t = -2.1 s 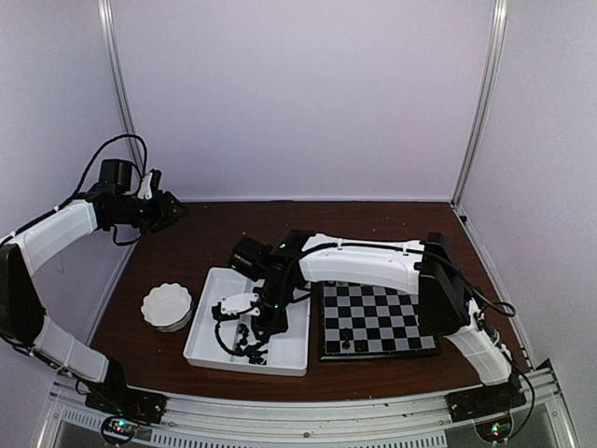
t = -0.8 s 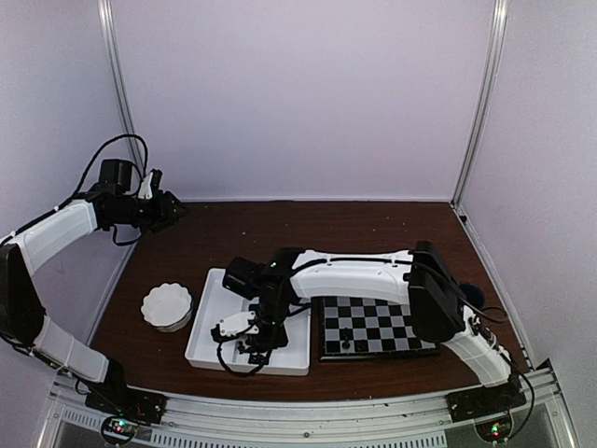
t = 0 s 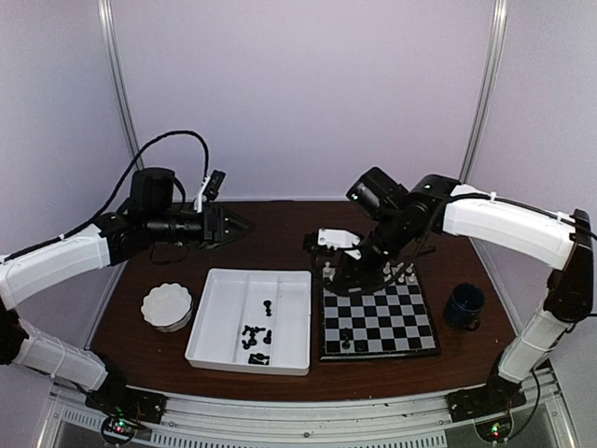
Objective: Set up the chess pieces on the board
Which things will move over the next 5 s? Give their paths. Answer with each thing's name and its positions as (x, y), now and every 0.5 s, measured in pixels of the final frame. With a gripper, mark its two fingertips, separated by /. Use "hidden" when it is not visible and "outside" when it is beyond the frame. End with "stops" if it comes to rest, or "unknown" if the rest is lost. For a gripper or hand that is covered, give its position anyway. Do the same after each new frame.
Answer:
black chess piece: hidden hidden hidden hidden hidden (343, 294) (340, 309) hidden hidden hidden hidden
left gripper: (253, 230)/(252, 225) (311, 283)/(311, 273) (333, 279)/(332, 273) (338, 281)/(337, 276) (341, 285)/(340, 280) (341, 294)/(341, 290) (335, 323)/(338, 320) (330, 349)/(335, 347) (329, 350)/(334, 348) (330, 351)/(335, 349) (336, 341)/(341, 340)
right gripper: (330, 289)/(331, 285) (352, 289)/(353, 285) (353, 289)/(354, 285) (353, 289)/(354, 285) (354, 292)/(354, 285) (372, 296)/(371, 287) (413, 292)/(412, 284) (424, 282)/(423, 275) stops

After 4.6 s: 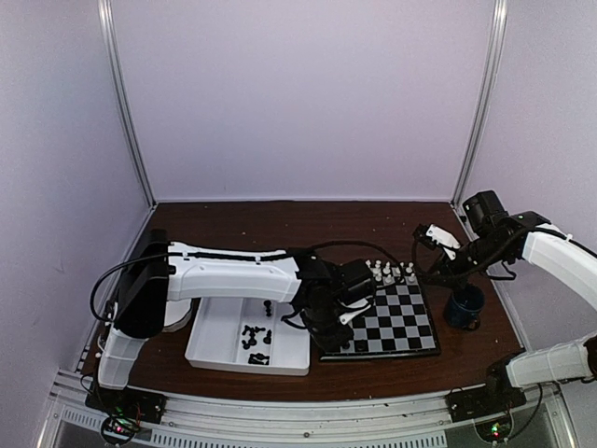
black chess piece: hidden hidden hidden hidden hidden hidden hidden hidden (377, 283) (381, 264) (382, 261)
left gripper: (330, 351)/(335, 349) (339, 338)/(343, 336) (366, 300)/(366, 296) (376, 284)/(375, 279) (375, 285)/(374, 280) (373, 289)/(373, 284) (373, 290)/(373, 285) (373, 291)/(373, 286) (376, 285)/(376, 281) (379, 266)/(379, 263) (379, 263)/(379, 260)
right gripper: (424, 282)/(424, 274) (424, 285)/(423, 277) (398, 287)/(397, 279) (384, 288)/(383, 281) (382, 288)/(381, 281) (382, 288)/(381, 281) (382, 287)/(381, 280) (389, 278)/(388, 269) (395, 267)/(395, 256) (384, 265)/(384, 258) (384, 259)/(384, 255)

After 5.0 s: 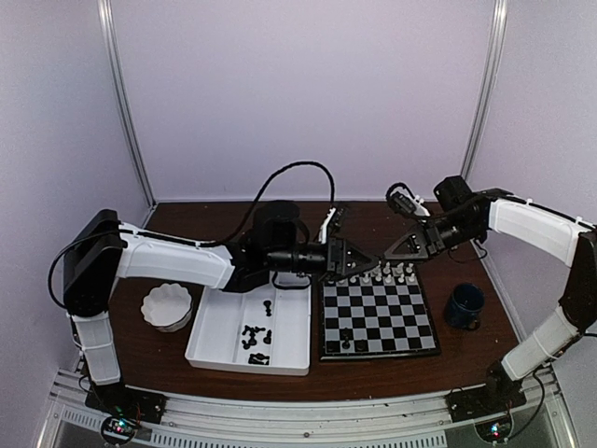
black chess piece: (382, 260) (405, 277) hidden hidden (429, 339) stops
black chess piece: (268, 308) (268, 308) (268, 308) (268, 308) (268, 308) (268, 308) (268, 308) (268, 308) (268, 308) (268, 300) (270, 277)
left gripper: (379, 263)/(379, 259) (359, 272)/(357, 265) (330, 274)/(330, 265) (314, 275)/(314, 265) (313, 275)/(314, 266) (312, 277)/(314, 267) (297, 285)/(303, 278) (272, 289)/(281, 287) (260, 298)/(270, 299) (266, 298)/(272, 297) (267, 275)/(273, 274)
right gripper: (384, 259)/(384, 255) (408, 277)/(408, 273) (428, 315)/(428, 311) (436, 337)/(436, 332) (431, 339)/(432, 334) (430, 342)/(431, 335) (438, 335)/(437, 326) (442, 325)/(440, 316) (444, 319)/(441, 310) (441, 315)/(438, 306) (432, 303)/(429, 294)

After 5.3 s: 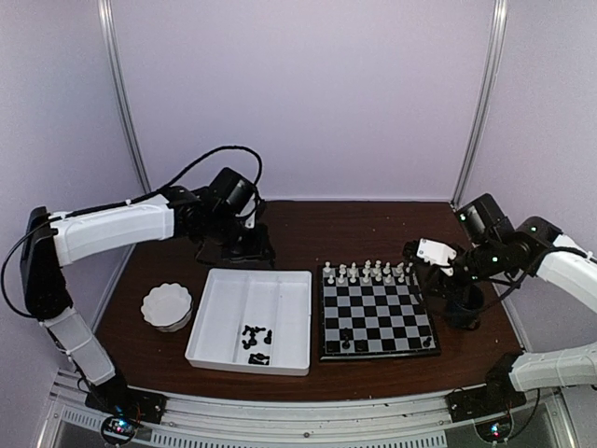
black chess piece: (271, 261) (287, 240) (295, 229) (297, 226) hidden hidden hidden (394, 322) (395, 339) stops
left gripper: (269, 259)/(273, 258) (286, 238)/(287, 234) (293, 228)/(293, 223) (293, 225)/(292, 220) (290, 222)/(289, 217) (281, 228)/(280, 219) (269, 232)/(267, 226) (253, 250)/(254, 243) stops
right gripper: (425, 295)/(424, 286) (356, 256)/(355, 248) (312, 236)/(312, 228) (295, 231)/(295, 224) (292, 228)/(292, 223) (316, 237)/(316, 234) (357, 254)/(358, 250) (393, 321)/(397, 319) (393, 338)/(398, 336) stops

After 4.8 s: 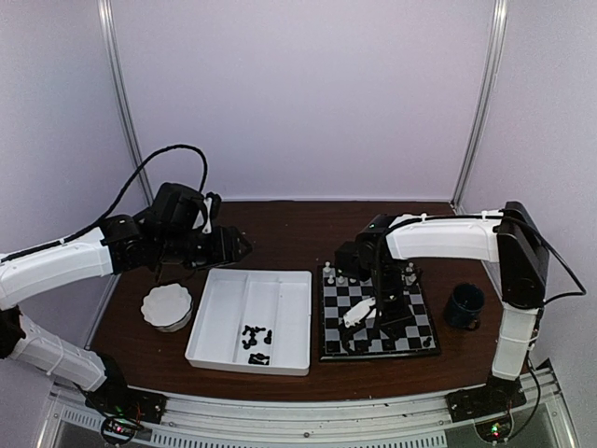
left gripper: (250, 251)/(251, 245) (252, 254)/(253, 247) (252, 254)/(253, 247) (253, 270)/(257, 263) (257, 320)/(268, 315) (251, 330)/(263, 326) (252, 328)/(261, 326) (251, 332)/(262, 329) (254, 331)/(258, 329) (257, 315)/(262, 313) (282, 277)/(285, 273)
right gripper: (390, 340)/(395, 338) (390, 340)/(395, 338) (388, 342)/(397, 338) (391, 325)/(399, 320) (409, 301)/(408, 292) (408, 298)/(407, 290) (408, 298)/(407, 290) (408, 298)/(407, 290) (407, 298)/(407, 290) (401, 293)/(400, 285) (360, 264)/(360, 256)

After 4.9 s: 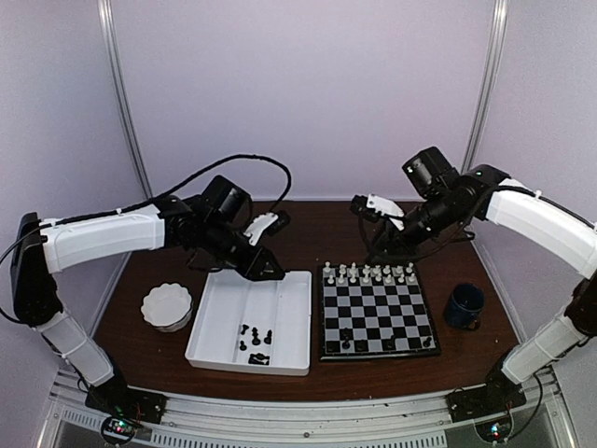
black pawn: hidden hidden hidden hidden (305, 279) (329, 303) (340, 327) (333, 332) stops
left gripper: (281, 278)/(284, 274) (290, 271)/(291, 267) (290, 273)/(291, 268) (289, 275)/(290, 270) (281, 279)/(284, 273) (251, 287)/(258, 279) (232, 290)/(242, 283) (232, 290)/(242, 283) (232, 290)/(242, 283) (233, 292)/(243, 284) (232, 300)/(244, 296)
right gripper: (368, 264)/(368, 256) (306, 267)/(306, 258) (301, 267)/(300, 260) (295, 267)/(295, 261) (300, 273)/(301, 269) (329, 302)/(332, 298) (339, 326)/(343, 324) (331, 331)/(336, 329) (331, 331)/(336, 329) (330, 331)/(339, 328) (351, 304)/(357, 298)

